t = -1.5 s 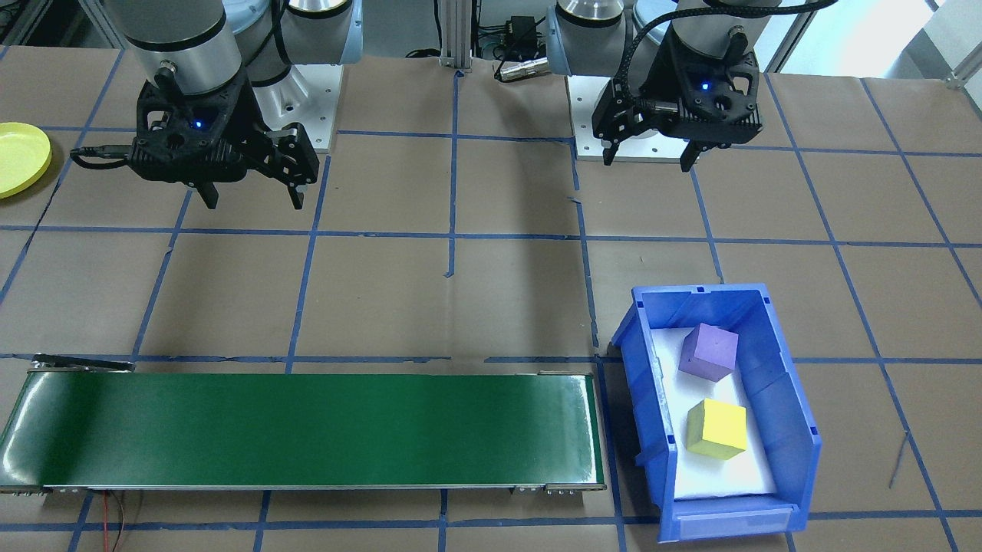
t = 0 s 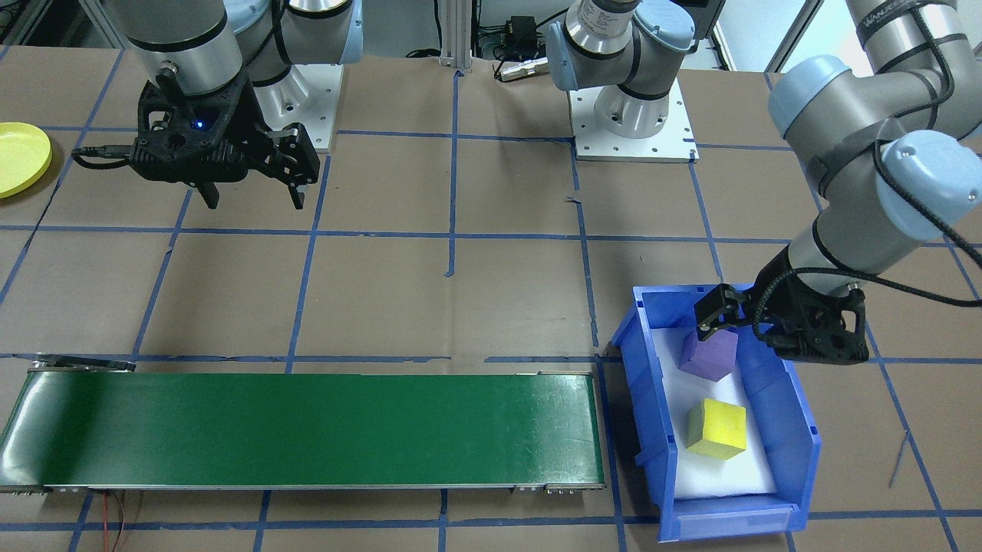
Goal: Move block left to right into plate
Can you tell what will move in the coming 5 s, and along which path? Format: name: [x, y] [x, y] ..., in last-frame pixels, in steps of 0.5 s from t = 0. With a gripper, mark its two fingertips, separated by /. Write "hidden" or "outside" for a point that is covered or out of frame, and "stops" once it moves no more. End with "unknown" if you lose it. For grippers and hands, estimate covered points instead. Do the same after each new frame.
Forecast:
purple block: [709, 351] [709, 351] [709, 351] [709, 351] [709, 351] [710, 352] [713, 354] [656, 368] [594, 382] [539, 397] [525, 412]
right gripper: [701, 337]/[763, 347] [687, 341]/[747, 359] [673, 344]/[732, 372] [673, 348]/[729, 377] [677, 353]/[730, 381] [684, 354]/[732, 379] [697, 350]/[738, 366] [641, 361]/[680, 377] [578, 374]/[616, 391] [523, 385]/[563, 404] [506, 383]/[569, 419]

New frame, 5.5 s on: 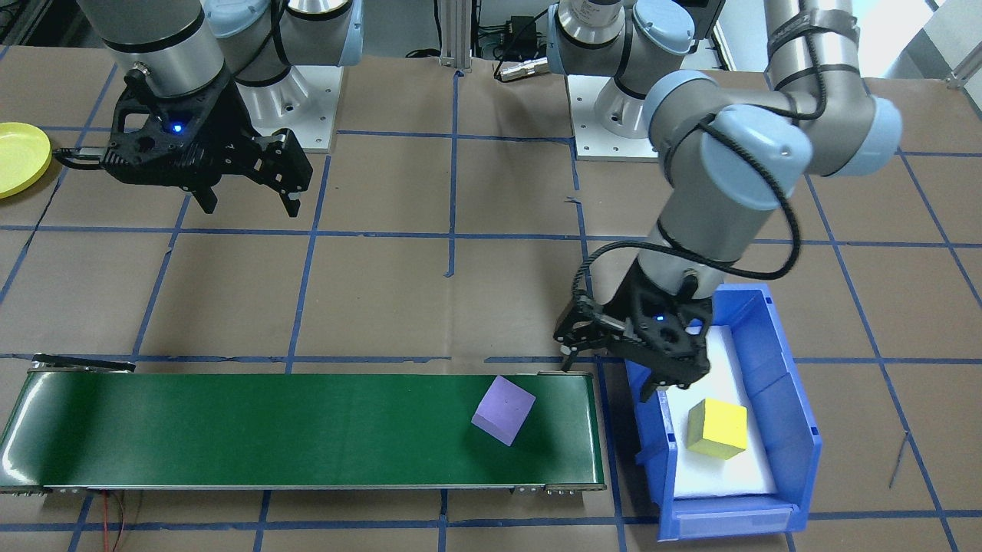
purple block: [503, 409] [479, 409] [455, 409] [432, 409] [408, 410] [383, 410] [359, 411] [334, 411] [309, 411] [284, 411] [258, 411]
yellow block: [717, 428] [717, 428] [717, 428] [717, 428] [712, 425] [676, 406] [640, 387] [601, 389] [561, 403] [520, 417] [494, 419]
left gripper: [209, 212]/[293, 215] [211, 221]/[296, 218] [210, 256]/[292, 250] [208, 308]/[282, 300] [199, 355]/[266, 346] [150, 374]/[213, 367] [100, 392]/[160, 388] [68, 400]/[145, 391] [46, 401]/[151, 385] [24, 403]/[157, 378] [55, 396]/[150, 387]
right gripper: [565, 368]/[644, 399] [657, 394]/[732, 418] [689, 409]/[759, 430] [684, 417]/[749, 439] [675, 422]/[735, 443] [643, 400]/[705, 416] [611, 377]/[675, 390] [598, 351]/[667, 363] [595, 322]/[671, 337] [593, 293]/[675, 311] [606, 232]/[686, 248]

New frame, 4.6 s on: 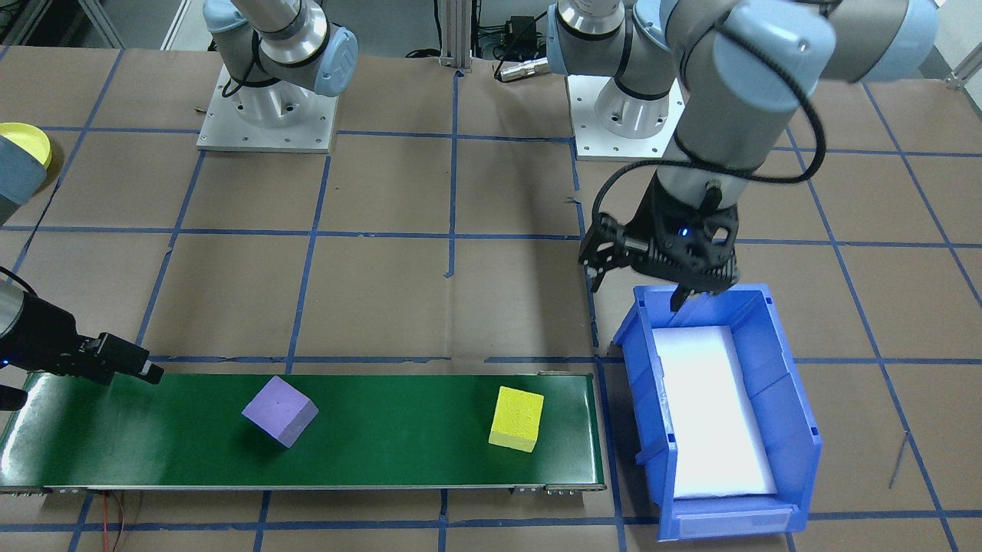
purple block: [281, 411] [255, 411] [230, 411] [206, 411] [183, 411] [161, 411] [144, 415] [135, 423] hidden hidden hidden
yellow block: [516, 419] [491, 419] [466, 419] [442, 419] [417, 419] [393, 419] [369, 419] [344, 419] [318, 419] [293, 419] [268, 419]
left gripper: [22, 403]/[158, 377] [60, 395]/[149, 388] [96, 386]/[141, 399] [110, 380]/[146, 408] [123, 375]/[150, 417] [123, 380]/[147, 429] [121, 388]/[146, 437] [117, 397]/[146, 441] outside outside outside
right gripper: [592, 290]/[675, 308] [607, 225]/[688, 241] [622, 164]/[700, 178] [632, 166]/[712, 178] [641, 167]/[721, 178] [637, 168]/[717, 180] [636, 170]/[715, 180] [638, 174]/[715, 178] [635, 174]/[712, 178] stops

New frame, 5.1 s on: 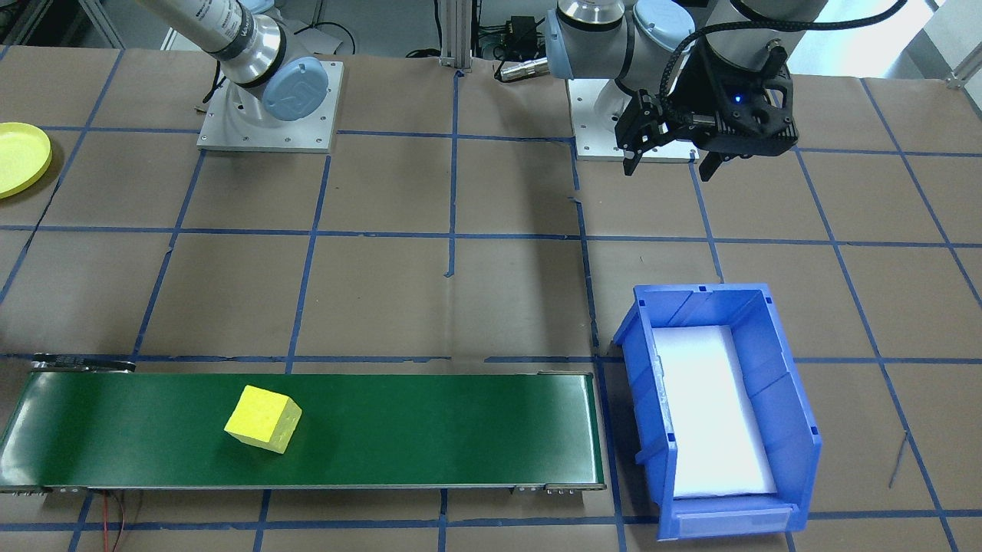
yellow block: [262, 419] [238, 419] [214, 419] [190, 418] [165, 418] [141, 417] [127, 419] [112, 421] [98, 423] [59, 353] [20, 283]
left gripper: outside outside outside outside outside [24, 371]/[54, 385] [47, 378]/[80, 397] [71, 385]/[106, 409] [95, 392]/[132, 422] outside outside

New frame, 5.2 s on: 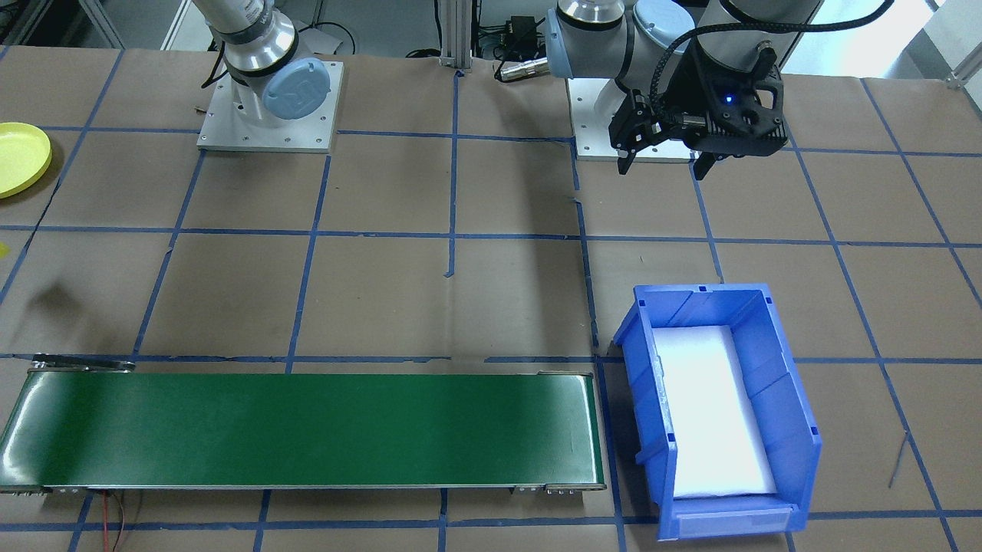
yellow block: [0, 248] hidden hidden hidden [3, 143] stops
left gripper: outside outside outside outside outside outside outside outside [3, 150]/[25, 166] [62, 158]/[102, 171] [144, 169]/[211, 179]

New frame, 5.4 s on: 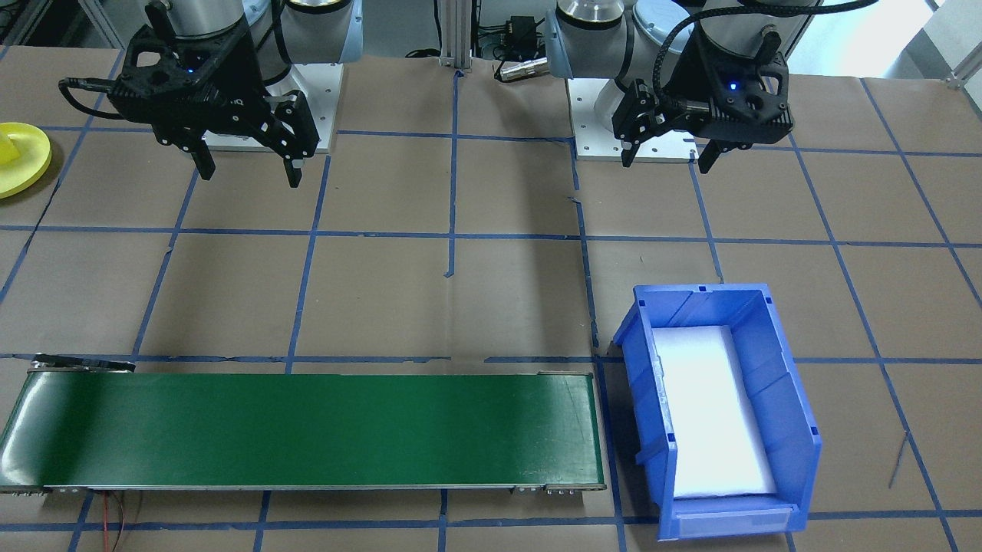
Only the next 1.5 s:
left gripper: [207, 178]/[295, 186] [218, 163]/[304, 172] [224, 162]/[307, 169] [228, 162]/[310, 169]

